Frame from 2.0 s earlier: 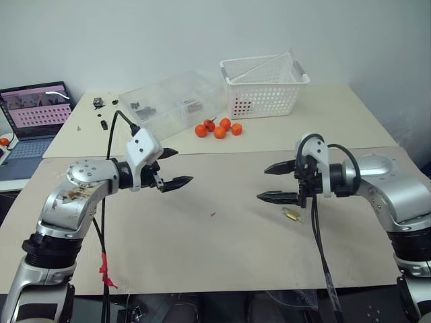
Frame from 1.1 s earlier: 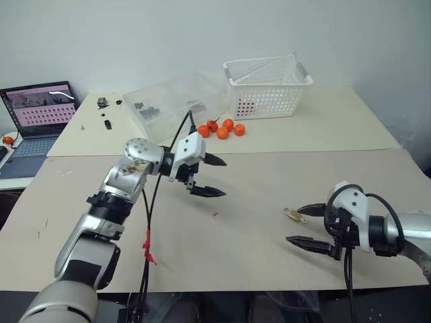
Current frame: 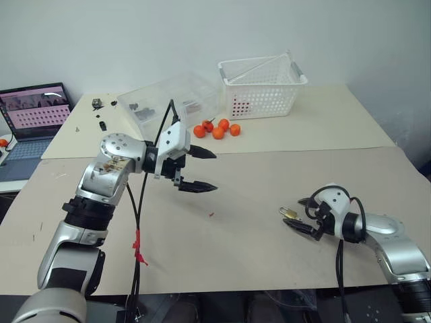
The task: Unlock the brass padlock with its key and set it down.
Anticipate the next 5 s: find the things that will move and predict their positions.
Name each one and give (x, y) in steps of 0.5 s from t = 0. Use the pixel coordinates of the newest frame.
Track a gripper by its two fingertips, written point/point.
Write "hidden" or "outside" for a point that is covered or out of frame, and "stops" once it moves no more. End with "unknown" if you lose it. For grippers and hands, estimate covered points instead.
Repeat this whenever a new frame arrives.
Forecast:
brass padlock: (289, 213) (278, 205) (239, 200) (212, 221) (213, 221) (214, 221) (214, 221) (214, 213) (213, 182) (216, 186) (219, 199)
small silver key: (299, 219) (288, 210) (250, 202) (224, 221) (224, 221) (225, 221) (225, 221) (224, 213) (222, 182) (226, 188) (229, 204)
left gripper: (217, 157)/(218, 188) (210, 156)/(212, 187) (186, 161)/(193, 190) (176, 167)/(186, 197) (190, 185)/(196, 214) (207, 201)/(210, 230) (218, 211)/(220, 237) (218, 207)/(220, 223) (217, 179)/(218, 188) (221, 183)/(221, 192) (224, 198)/(223, 207)
right gripper: (298, 201)/(282, 219) (279, 203)/(275, 210) (240, 196)/(237, 206) (217, 214)/(216, 227) (239, 206)/(238, 228) (255, 199)/(250, 226) (261, 196)/(254, 221) (260, 191)/(252, 217) (256, 181)/(249, 210) (250, 176)/(244, 204) (246, 179)/(241, 206)

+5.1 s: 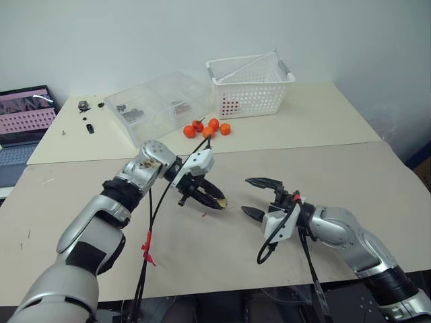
brass padlock: (220, 201) (229, 202) (232, 202) (232, 202) (232, 201) (232, 200) (231, 198) (232, 191) (231, 192) (229, 194) (235, 199)
small silver key: (230, 206) (239, 206) (242, 206) (242, 206) (242, 205) (242, 204) (241, 202) (242, 195) (241, 196) (239, 197) (246, 202)
left gripper: (225, 201)/(223, 209) (234, 200)/(231, 209) (238, 200)/(235, 210) (238, 201)/(235, 210) (236, 199)/(234, 208) (237, 198)/(234, 207) (237, 195)/(234, 205) (238, 188)/(235, 198) (237, 189)/(234, 199) (234, 191)/(232, 201) (240, 195)/(238, 206)
right gripper: (245, 180)/(241, 207) (242, 183)/(237, 209) (244, 190)/(240, 208) (246, 194)/(242, 209) (244, 197)/(242, 207) (242, 198)/(240, 206) (241, 200)/(240, 203) (242, 192)/(240, 196) (245, 193)/(242, 201) (248, 200)/(246, 211) (246, 195)/(244, 207)

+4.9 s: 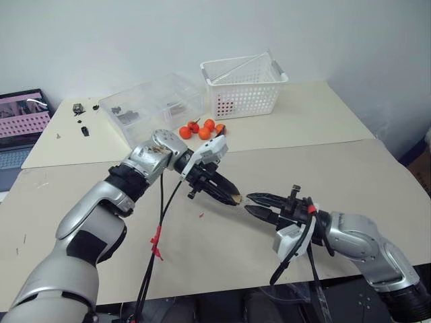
brass padlock: (234, 198) (238, 202) (238, 202) (239, 201) (239, 200) (241, 198) (241, 193) (237, 186) (237, 178) (237, 174) (234, 178)
small silver key: (245, 201) (248, 205) (249, 205) (249, 205) (250, 204) (252, 202) (252, 197) (248, 190) (248, 181) (249, 177) (245, 180)
left gripper: (240, 194)/(237, 205) (243, 199)/(240, 209) (244, 198)/(241, 208) (245, 198)/(242, 207) (245, 178)/(238, 197) (240, 157)/(235, 173) (232, 171)/(230, 176) (235, 176)/(233, 178) (235, 176)/(233, 178) (234, 176)/(232, 178) (216, 171)/(215, 181)
right gripper: (246, 195)/(244, 207) (243, 194)/(242, 208) (243, 197)/(242, 208) (243, 199)/(241, 207) (244, 198)/(241, 206) (246, 195)/(244, 203) (245, 191)/(243, 199) (241, 183)/(239, 191) (241, 175)/(239, 183) (241, 170)/(239, 178) (238, 174)/(236, 182)

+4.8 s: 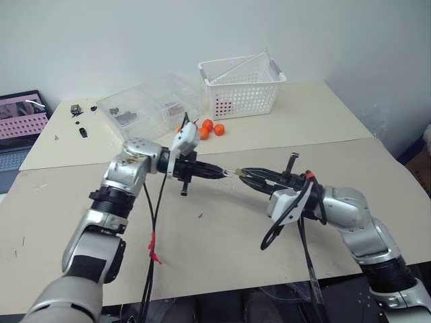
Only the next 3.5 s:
brass padlock: (237, 173) (229, 186) (225, 187) (217, 192) (212, 199) (212, 206) (217, 207) (220, 207)
small silver key: (249, 176) (240, 188) (236, 188) (228, 191) (223, 197) (222, 204) (226, 205) (229, 205)
left gripper: (227, 174)/(225, 176) (199, 166)/(201, 188) (176, 160)/(181, 188) (180, 165)/(184, 194) (180, 172)/(183, 202) (178, 179)/(180, 210) (184, 172)/(187, 202) (191, 157)/(197, 188)
right gripper: (241, 169)/(239, 177) (234, 182)/(232, 190) (228, 183)/(227, 190) (220, 187)/(220, 194) (214, 194)/(214, 200) (224, 195)/(227, 206) (242, 188)/(248, 212) (244, 190)/(247, 221)

